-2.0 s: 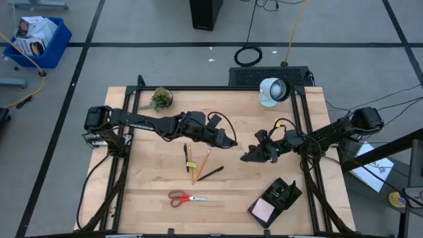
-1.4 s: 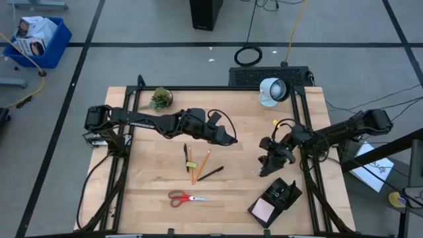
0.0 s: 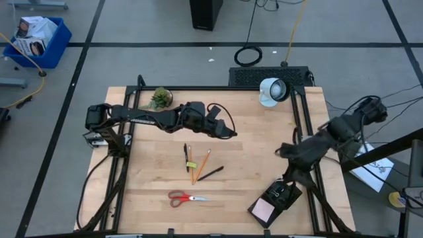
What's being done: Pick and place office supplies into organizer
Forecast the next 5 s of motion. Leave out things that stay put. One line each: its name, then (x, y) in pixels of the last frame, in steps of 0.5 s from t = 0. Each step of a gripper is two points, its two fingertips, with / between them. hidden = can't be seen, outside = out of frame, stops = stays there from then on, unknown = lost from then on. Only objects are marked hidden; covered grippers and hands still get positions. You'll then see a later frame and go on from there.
black binder clip: (282, 184) hidden hidden hidden hidden (272, 192) stops
robot's left gripper: (235, 135)/(237, 134) (234, 139)/(236, 139) (233, 141)/(235, 141) (233, 143)/(234, 143) (233, 142)/(234, 142) (229, 131)/(230, 132) (204, 111)/(206, 113) stops
robot's right gripper: (284, 182)/(284, 181) (279, 189)/(280, 187) (274, 197)/(275, 195) (278, 192)/(279, 191) (274, 195)/(278, 189) (254, 187)/(256, 182) (231, 162)/(229, 155) (218, 170)/(215, 163) (218, 174)/(214, 167) (220, 173)/(217, 166) (218, 170)/(216, 166)

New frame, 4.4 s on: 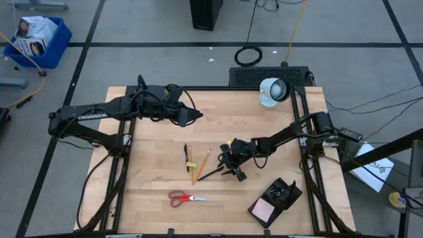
dark pen with reddish barrel: (211, 173) (211, 173) (210, 171) (209, 169) (206, 165) (205, 161) (205, 159) (205, 158) (206, 158) (207, 161) (211, 161)
robot's left gripper: (200, 112)/(203, 114) (201, 112)/(203, 114) (201, 112)/(203, 114) (201, 114)/(203, 116) (197, 132)/(199, 131) (185, 145)/(190, 144) (191, 151)/(196, 150) (194, 159)/(199, 158) (197, 171)/(202, 170) (199, 169)/(201, 169) (201, 169)/(202, 169)
robot's right gripper: (221, 174)/(217, 167) (219, 171)/(216, 166) (218, 168)/(218, 167) (216, 167)/(216, 166) (214, 163)/(214, 162) (214, 157)/(213, 156) (214, 157)/(214, 156) (213, 156)/(213, 155) (213, 156)/(213, 154) (214, 160)/(214, 159) (215, 159)/(214, 156)

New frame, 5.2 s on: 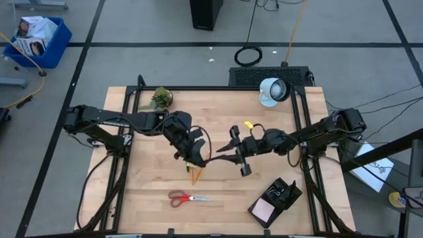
dark pen with reddish barrel: (213, 159) (222, 138) (229, 121) (229, 120) (229, 119) (229, 118) (229, 118) (231, 119) (244, 124) (256, 128) (277, 159)
robot's left gripper: (204, 166)/(205, 166) (217, 146)/(217, 145) (223, 134)/(223, 134) (224, 131)/(224, 131) (224, 131)/(224, 130) (224, 129)/(224, 129) (224, 129)/(224, 129) (224, 131)/(224, 130) (222, 133)/(221, 133) (221, 132)/(221, 132) (221, 123)/(222, 122)
robot's right gripper: (218, 156)/(217, 151) (240, 119)/(238, 116) (244, 106)/(243, 104) (244, 102)/(243, 101) (242, 104)/(238, 103) (239, 108)/(236, 107) (238, 107)/(236, 107) (237, 107)/(237, 106) (248, 103)/(247, 102) (271, 115)/(270, 114) (287, 148)/(286, 147)

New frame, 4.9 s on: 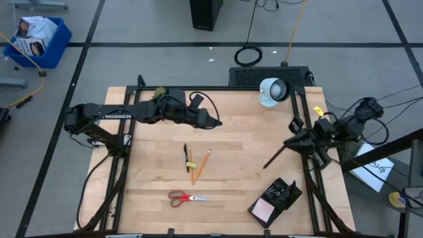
dark pen with reddish barrel: (276, 155) (289, 182) (290, 185) (290, 185) (289, 186) (288, 187) stops
robot's left gripper: (220, 124)/(222, 124) (221, 119)/(223, 118) (221, 119)/(223, 118) (221, 120)/(223, 119) (221, 121)/(223, 121) (222, 123)/(224, 123) (216, 137)/(218, 138) (191, 152)/(192, 157) (190, 157)/(190, 164) (192, 158)/(191, 167) (189, 162)/(188, 171)
robot's right gripper: (285, 144)/(284, 143) (294, 173)/(293, 172) (292, 192)/(291, 191) (280, 186)/(280, 185) (279, 193)/(278, 191) (288, 204)/(284, 198) (289, 174)/(285, 169) (288, 137)/(287, 132) (284, 136)/(284, 132) stops

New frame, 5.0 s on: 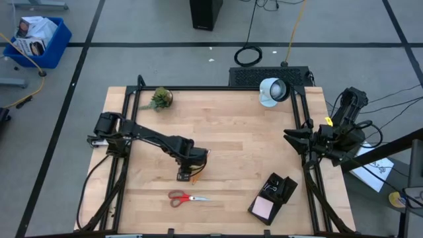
robot's left gripper: (189, 162)/(188, 171) (189, 162)/(188, 171) (191, 165)/(191, 168) (191, 165)/(191, 167) (190, 161)/(193, 168) (194, 154)/(201, 161) (191, 151)/(198, 158) (190, 152)/(197, 160) (192, 154)/(197, 159) (194, 157)/(195, 159) (196, 157)/(197, 158)

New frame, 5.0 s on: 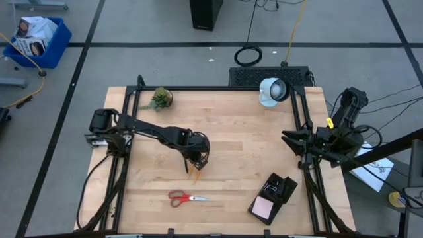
robot's left gripper: (196, 157)/(197, 158) (214, 159)/(216, 160) (228, 155)/(229, 156) (238, 159)/(240, 160) (258, 173)/(259, 174) (270, 185)/(271, 186) (268, 183)/(270, 184) (269, 185)/(270, 185) (270, 188)/(272, 189) (269, 187)/(273, 189) (267, 177)/(270, 179)

